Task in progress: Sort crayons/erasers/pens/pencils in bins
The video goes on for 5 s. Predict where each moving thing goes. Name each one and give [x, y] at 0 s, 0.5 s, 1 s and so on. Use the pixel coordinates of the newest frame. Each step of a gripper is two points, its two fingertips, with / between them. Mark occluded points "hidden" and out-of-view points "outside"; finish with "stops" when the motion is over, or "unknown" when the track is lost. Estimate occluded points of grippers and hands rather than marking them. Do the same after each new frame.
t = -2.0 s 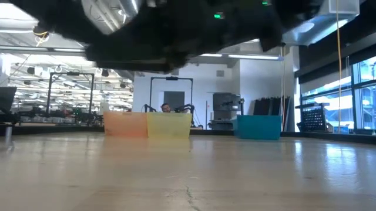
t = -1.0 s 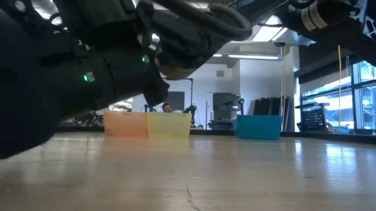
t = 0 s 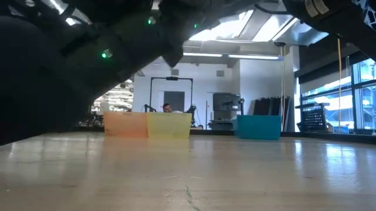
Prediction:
blue eraser: hidden [13, 156] [30, 154] [47, 152] [52, 151] [51, 151] [57, 146] [65, 142] [66, 144] [65, 144] [63, 143]
robot's right gripper: outside [22, 171]/[25, 166] [60, 144]/[61, 139] [89, 94]/[89, 94] [68, 150]/[71, 143] [75, 152]/[77, 149] [77, 146]/[77, 146] [69, 110]/[69, 110] [65, 117]/[70, 115] [59, 154]/[69, 146] [76, 152]/[78, 151]

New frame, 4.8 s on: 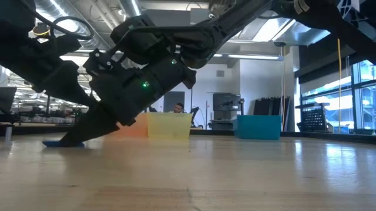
blue eraser: [63, 144] [63, 143] [64, 143] [65, 143] [65, 143] [65, 143] [65, 143] [65, 143] [65, 143] [84, 127] [128, 104]
robot's left gripper: [89, 104]/[93, 105] [89, 105]/[92, 106] [88, 106]/[92, 107] [84, 111]/[87, 112] [88, 102]/[89, 103] [84, 100]/[76, 96] [67, 127]/[59, 127] [71, 138]/[59, 140] [63, 151]/[56, 153] [76, 135]/[71, 135] [142, 98]/[141, 98]
robot's right gripper: [71, 153]/[76, 151] [75, 144]/[76, 144] [73, 138]/[74, 138] [92, 84]/[93, 84] [141, 80]/[142, 81] [179, 81]/[179, 81] [173, 70]/[173, 71] [173, 71]/[173, 71] [173, 72]/[173, 73] [176, 75]/[176, 76] [216, 94]/[216, 94]

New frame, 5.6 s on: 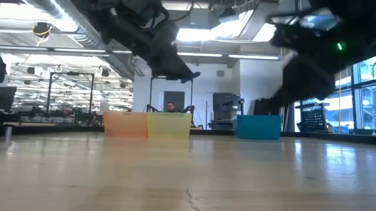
blue eraser: [190, 77] [222, 64] [222, 45] [220, 42] [219, 39] [233, 46] [249, 59] hidden hidden hidden hidden
robot's left gripper: [191, 78]/[192, 76] [223, 67]/[224, 61] [223, 48]/[222, 41] [225, 40]/[224, 32] [226, 40]/[225, 31] [231, 60]/[232, 46] [231, 63]/[233, 50] [234, 61]/[238, 51] [234, 61]/[238, 52] [217, 80]/[222, 76] [198, 91]/[204, 90]
robot's right gripper: [265, 109]/[265, 109] [260, 80]/[260, 80] [250, 40]/[246, 41] [231, 35]/[226, 35] [229, 36]/[228, 36] [235, 50]/[235, 50] [256, 54]/[256, 54] [255, 89]/[256, 89] [254, 117]/[256, 117] [244, 102]/[248, 103] [237, 63]/[239, 66]

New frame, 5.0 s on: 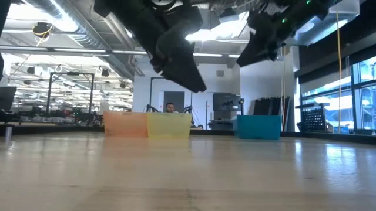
robot's left gripper: [198, 91]/[204, 90] [164, 98]/[169, 96] [98, 91]/[97, 88] [27, 74]/[15, 63] outside outside outside outside outside outside outside
robot's right gripper: [237, 63]/[239, 66] [240, 62]/[241, 65] [229, 70]/[228, 77] [203, 48]/[202, 57] [189, 19]/[185, 30] [195, 35]/[189, 45] [191, 38]/[188, 47] [192, 40]/[189, 49] stops

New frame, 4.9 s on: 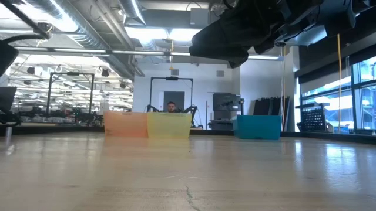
robot's left gripper: outside outside outside outside outside [61, 83]/[49, 76] [121, 52]/[112, 39] [5, 111]/outside outside outside outside
robot's right gripper: [192, 41]/[190, 51] [192, 41]/[190, 51] [192, 41]/[190, 51] [190, 43]/[189, 53] [189, 45]/[190, 58] [200, 35]/[194, 47] outside outside/[188, 2] [196, 1]/[186, 7] [196, 1]/[186, 7] outside/[185, 7]

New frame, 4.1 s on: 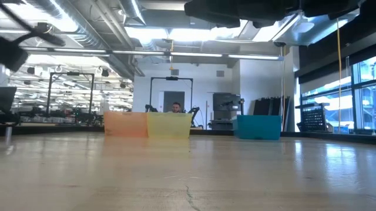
robot's right gripper: [196, 1]/[186, 7] [196, 1]/[186, 7] outside/[185, 7] outside/[185, 7] outside/[185, 7] [185, 49]/[175, 51] [180, 45]/[171, 49] stops

